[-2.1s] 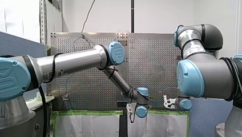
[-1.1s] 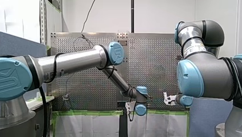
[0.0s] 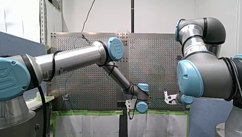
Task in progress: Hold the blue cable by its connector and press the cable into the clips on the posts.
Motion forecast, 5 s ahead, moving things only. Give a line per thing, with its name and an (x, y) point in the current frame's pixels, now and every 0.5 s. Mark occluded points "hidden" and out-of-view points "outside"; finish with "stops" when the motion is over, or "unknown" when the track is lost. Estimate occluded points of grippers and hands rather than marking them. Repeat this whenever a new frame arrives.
robot's left gripper: (142, 100) (142, 100) (141, 101) (140, 100) (139, 98) (138, 97) (137, 96) (136, 101) (134, 101) (135, 96) (135, 96)
robot's right gripper: (173, 99) (174, 97) (173, 96) (174, 98) (174, 97) (174, 95) (174, 93) stops

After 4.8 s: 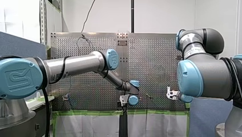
robot's left gripper: (135, 96) (136, 98) (141, 94) (142, 97) (145, 99) (151, 99) (151, 99) (151, 99) (149, 91) (145, 83) (139, 75)

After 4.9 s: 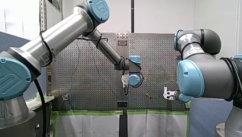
robot's left gripper: (141, 77) (135, 71) (132, 65) (129, 61) (123, 55) (120, 60) (114, 74) (104, 78) (97, 84) stops
robot's right gripper: (170, 94) (170, 94) (169, 94) (168, 94) (168, 94) (167, 94) (167, 92) (167, 90) (168, 90) (169, 81) (170, 79)

